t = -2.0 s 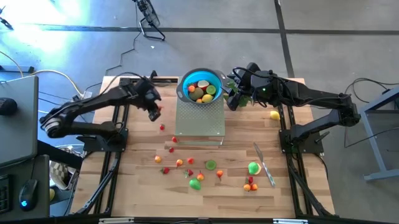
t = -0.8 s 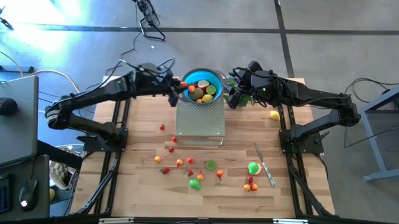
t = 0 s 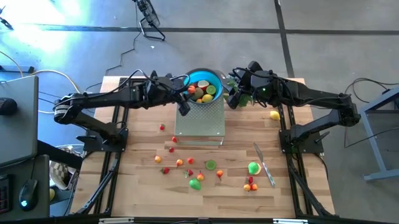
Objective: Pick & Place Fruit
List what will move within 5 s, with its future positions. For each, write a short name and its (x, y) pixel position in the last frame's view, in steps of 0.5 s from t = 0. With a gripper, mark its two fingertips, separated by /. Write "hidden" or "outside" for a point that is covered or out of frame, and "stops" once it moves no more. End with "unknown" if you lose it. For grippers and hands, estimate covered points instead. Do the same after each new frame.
red-orange cherry: (192, 88) (195, 92) (197, 95) (199, 98) stops
robot's left gripper: (191, 88)/(194, 93) (196, 89)/(199, 93) (196, 89)/(200, 95) (189, 85)/(194, 92) (181, 97)/(182, 99) (177, 100)/(177, 100) (176, 100)/(177, 101) (176, 101)/(176, 102) (175, 104)/(176, 104) (181, 110)/(181, 111) (174, 108)/(174, 108)
robot's right gripper: (222, 84)/(229, 75) (222, 84)/(229, 75) (222, 84)/(229, 75) (221, 87)/(227, 78) (222, 106)/(228, 98) (240, 135)/(248, 132) (248, 154)/(258, 151) (252, 165)/(262, 162) (248, 163)/(258, 162) (245, 159)/(256, 158) (246, 161)/(257, 161)

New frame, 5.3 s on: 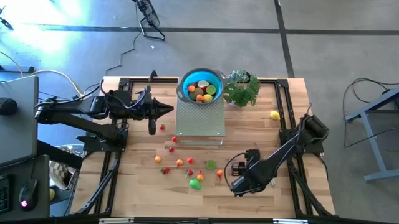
green fruit half: hidden hidden hidden hidden hidden hidden (242, 146) (230, 131) (215, 110) (211, 87) (206, 79)
robot's right gripper: (247, 165)/(257, 165) (249, 169)/(259, 170) (247, 166)/(257, 167) (249, 166)/(254, 166) (250, 165)/(252, 165) (250, 161)/(251, 161) (242, 154)/(243, 153) (229, 137)/(230, 136) (213, 117)/(213, 116) (207, 92)/(208, 91) (205, 85)/(206, 85)

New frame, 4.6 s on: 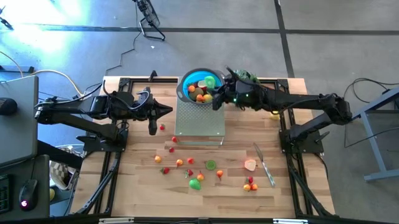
green fruit half: (210, 82) (205, 79) (202, 77) (201, 79) stops
robot's right gripper: (207, 89)/(208, 89) (205, 85)/(206, 84) (201, 82)/(202, 82) (198, 82)/(199, 81) (198, 81)/(202, 73) (205, 83)/(210, 76) (227, 106)/(231, 100) (246, 134)/(249, 128) (251, 152)/(256, 138) (246, 162)/(253, 153) (245, 161)/(258, 157)

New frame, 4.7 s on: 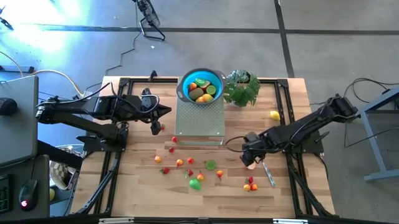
red fruit half with pale flesh: (251, 164) hidden hidden hidden hidden hidden hidden (231, 148) (221, 123) (218, 97) (214, 80)
robot's left gripper: (171, 109)/(171, 109) (171, 109)/(171, 110) (171, 109)/(171, 110) (170, 110)/(170, 111) (170, 110)/(170, 111) (170, 110)/(170, 110) (170, 110)/(170, 110) (170, 109)/(170, 110) (173, 106)/(173, 106) (172, 99)/(173, 100) (170, 94)/(171, 95)
robot's right gripper: (246, 160)/(256, 154) (244, 161)/(258, 159) (244, 162)/(259, 163) (242, 165)/(256, 164) (244, 165)/(254, 164) (245, 166)/(254, 165) (240, 164)/(249, 163) (226, 149)/(231, 149) (217, 125)/(218, 122) (218, 97)/(220, 93) (208, 84)/(214, 78)

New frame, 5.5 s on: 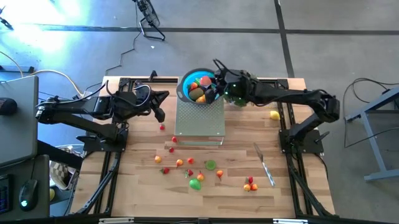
robot's right gripper: (200, 86)/(206, 80) (202, 85)/(208, 78) (200, 89)/(207, 79) (206, 84)/(214, 72) (227, 97)/(234, 88) (254, 118)/(260, 109) (255, 123)/(262, 116) (254, 134)/(264, 130) (261, 152)/(270, 146) (264, 168)/(274, 164) (268, 177)/(278, 175)

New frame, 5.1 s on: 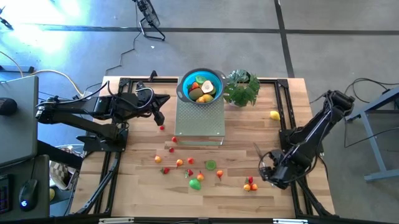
knife with light blue handle: (264, 165) (264, 165) (264, 165) (264, 165) (263, 165) (263, 165) (262, 161) (253, 149) (240, 123) (228, 93) (217, 84)
robot's right gripper: (270, 177)/(279, 175) (271, 181)/(279, 179) (267, 183)/(275, 181) (268, 182)/(272, 181) (269, 182)/(271, 181) (269, 182)/(271, 181) (268, 178)/(270, 177) (258, 167)/(259, 167) (241, 146)/(242, 145) (228, 114)/(229, 113) (218, 100)/(219, 99)

